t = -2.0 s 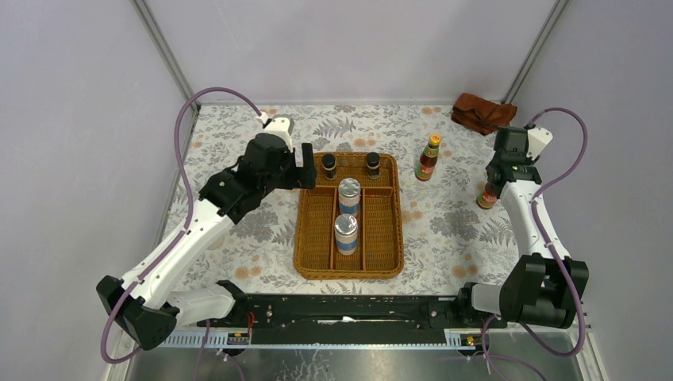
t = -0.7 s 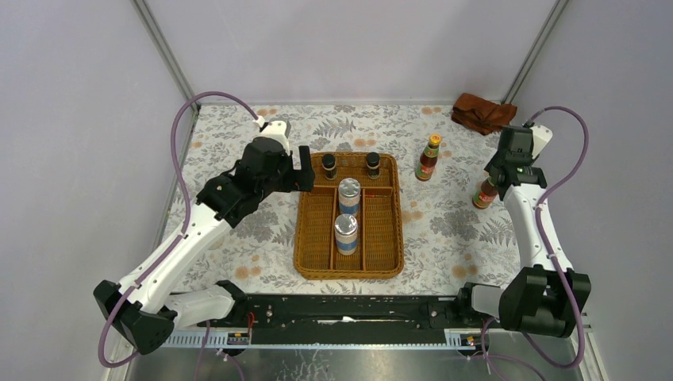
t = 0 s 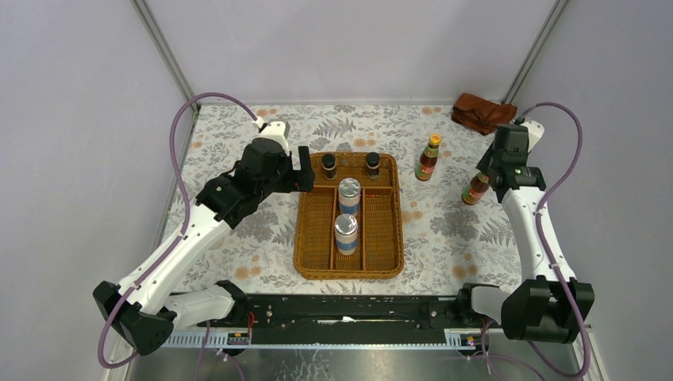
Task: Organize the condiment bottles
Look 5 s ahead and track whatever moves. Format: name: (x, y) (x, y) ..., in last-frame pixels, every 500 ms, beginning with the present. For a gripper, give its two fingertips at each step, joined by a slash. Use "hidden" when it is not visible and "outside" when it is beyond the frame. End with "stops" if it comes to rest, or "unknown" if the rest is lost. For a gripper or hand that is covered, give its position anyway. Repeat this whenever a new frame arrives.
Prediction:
yellow-capped sauce bottle: (477, 186) (459, 176) (438, 172) (416, 173) (396, 177) (384, 185) (380, 188) (379, 193) stops
robot's right gripper: (488, 163)/(499, 168) (466, 150)/(478, 154) (443, 148)/(455, 149) (417, 153)/(429, 153) (394, 156)/(406, 154) (377, 166)/(389, 162) (375, 171)/(386, 167) (374, 176)/(385, 173) (374, 180)/(385, 176) stops

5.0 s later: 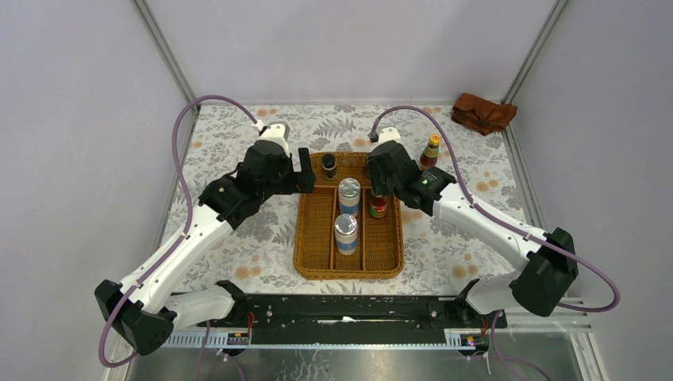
robot's right gripper: (374, 181)/(385, 178) (369, 177)/(388, 172) (368, 153)/(390, 148) (411, 130)/(436, 130) (429, 135)/(453, 137) (428, 136)/(452, 139) (426, 138)/(449, 141) (425, 140)/(447, 142) (428, 140)/(442, 142) stops

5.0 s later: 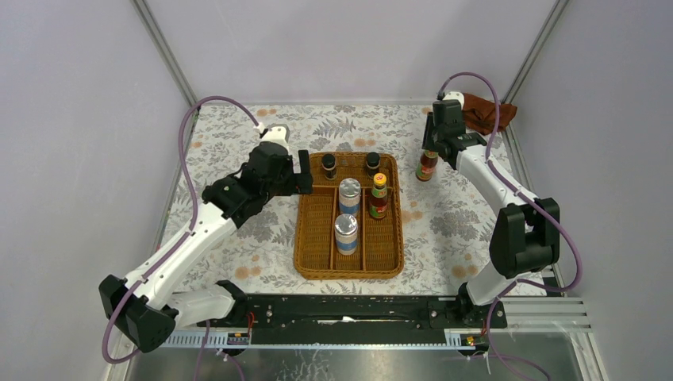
yellow-capped sauce bottle: (428, 160) (432, 165) (437, 175) (437, 183) (428, 201) (419, 217) (402, 224) (390, 229) (384, 230) (384, 234) (385, 237)
robot's right gripper: (429, 141)/(441, 142) (434, 144)/(445, 145) (440, 153)/(452, 154) (441, 161)/(454, 162) (431, 177)/(443, 176) (420, 194)/(432, 191) (403, 202)/(415, 197) (385, 214)/(395, 207) (379, 214)/(389, 206) (378, 219)/(388, 212) (379, 223)/(389, 216)

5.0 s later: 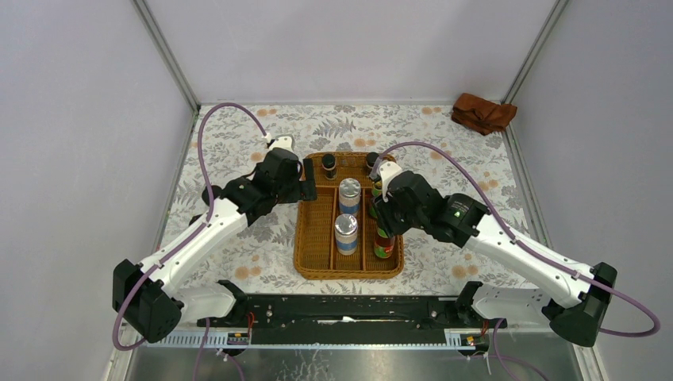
robot's left gripper: (284, 191)/(314, 189) (284, 190)/(314, 188) (284, 191)/(314, 189) (283, 191)/(313, 189) (283, 190)/(313, 189) (283, 191)/(313, 190) (283, 191)/(313, 190) (282, 192)/(312, 191) (282, 192)/(312, 191) (279, 169)/(311, 166) (234, 176)/(264, 163)
robot's right gripper: (379, 223)/(389, 216) (379, 223)/(388, 216) (376, 221)/(386, 214) (374, 219)/(383, 212) (373, 218)/(383, 211) (374, 217)/(384, 210) (376, 218)/(385, 211) (374, 218)/(388, 208) (372, 218)/(389, 206) (360, 194)/(379, 180) (376, 172)/(398, 161)

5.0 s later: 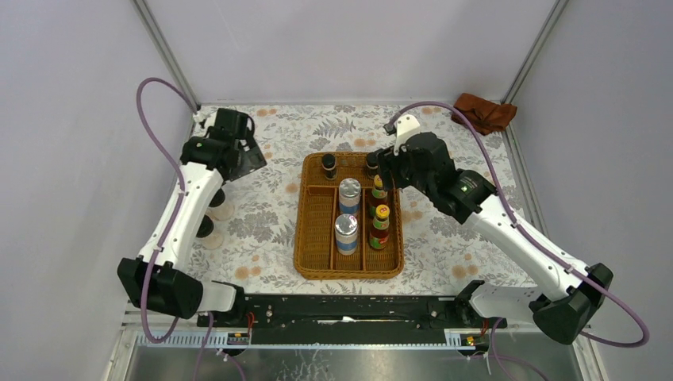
robot's left gripper: (225, 180)/(255, 165) (204, 204)/(229, 183) (205, 212)/(227, 189) (203, 205)/(225, 182) (201, 204)/(222, 182) (202, 205)/(223, 184) (204, 206)/(225, 185) (204, 206)/(225, 186) (203, 203)/(222, 184) stops
robot's right gripper: (379, 171)/(401, 160) (381, 180)/(402, 169) (379, 186)/(400, 176) (379, 188)/(400, 178) stops

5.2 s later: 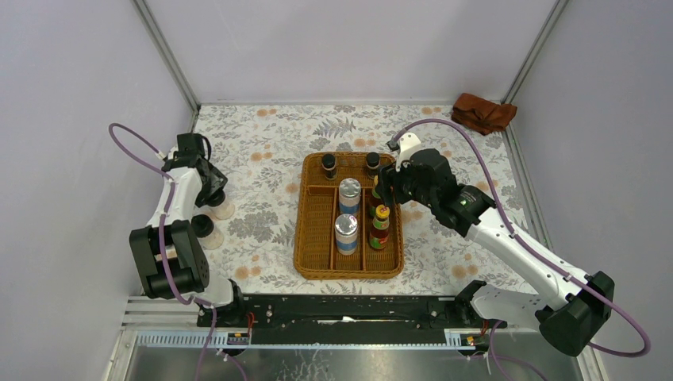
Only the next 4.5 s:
black-lidded white shaker jar: (220, 204) (220, 203) (222, 200) (227, 196) (243, 186) (266, 182) (291, 183) (308, 191) (313, 202) (317, 205)
robot's left gripper: (204, 200)/(219, 186) (205, 199)/(220, 185) (206, 197)/(220, 183) (210, 192)/(224, 178) (225, 178)/(243, 167) (252, 172)/(273, 168) (277, 170)/(298, 169) (299, 180)/(320, 183) (302, 191)/(321, 193) (306, 196)/(325, 199)
robot's right gripper: (376, 188)/(395, 179) (376, 189)/(395, 180) (377, 189)/(395, 180) (376, 186)/(394, 177) (374, 183)/(391, 175) (376, 175)/(394, 168) (381, 168)/(400, 161) (389, 163)/(410, 157) stops

